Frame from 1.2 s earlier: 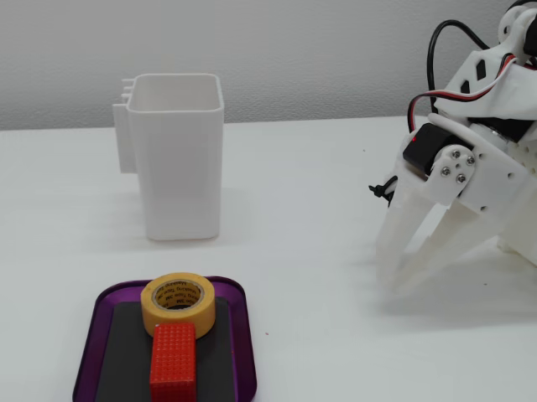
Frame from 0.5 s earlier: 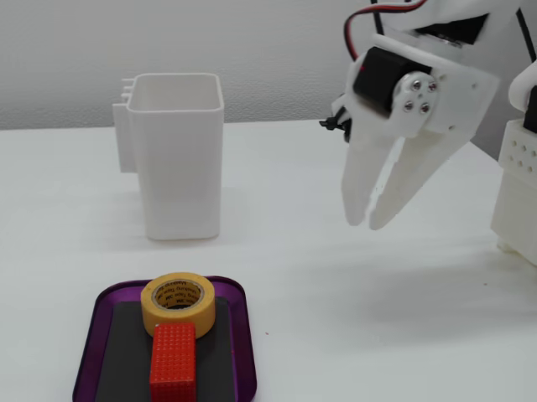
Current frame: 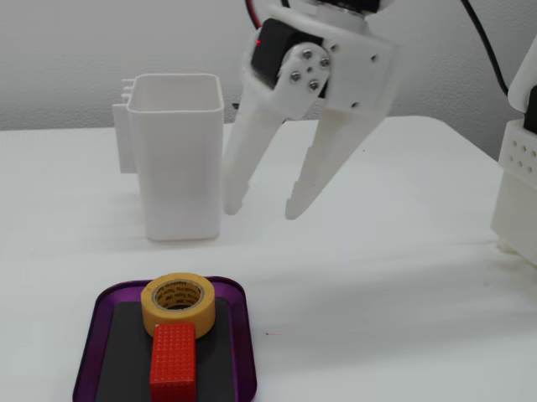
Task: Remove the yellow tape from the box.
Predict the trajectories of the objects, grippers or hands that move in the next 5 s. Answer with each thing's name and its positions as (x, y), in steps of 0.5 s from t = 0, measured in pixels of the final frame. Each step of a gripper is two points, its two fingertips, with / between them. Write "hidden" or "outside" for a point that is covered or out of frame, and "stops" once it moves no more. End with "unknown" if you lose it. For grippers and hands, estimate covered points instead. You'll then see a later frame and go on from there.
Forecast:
yellow tape roll: (178, 306) (178, 306) (186, 309) (189, 293) (204, 221) (314, 241) (330, 285) (323, 298) stops
gripper: (290, 200)/(277, 183) (256, 266)/(247, 246) (247, 292)/(239, 272) (239, 292)/(239, 291) (245, 200)/(245, 200) (348, 224)/(348, 223) (355, 253)/(354, 251) (364, 243)/(352, 230) (388, 133)/(375, 122) (423, 242)/(411, 229) (426, 250)/(417, 239)

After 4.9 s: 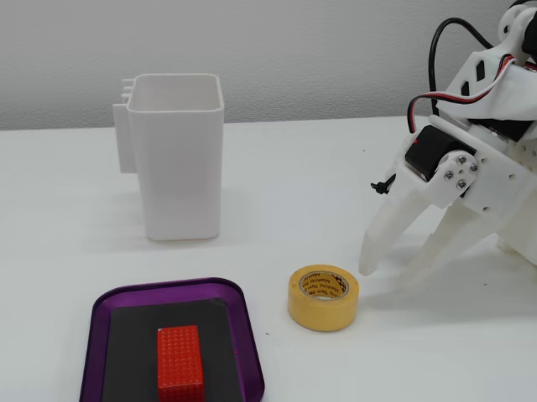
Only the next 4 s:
yellow tape roll: (323, 298) (323, 298) (323, 298) (323, 298) (323, 298) (311, 296) (249, 288) (188, 279) (151, 274)
gripper: (426, 250)/(415, 237) (427, 248)/(427, 247) stops

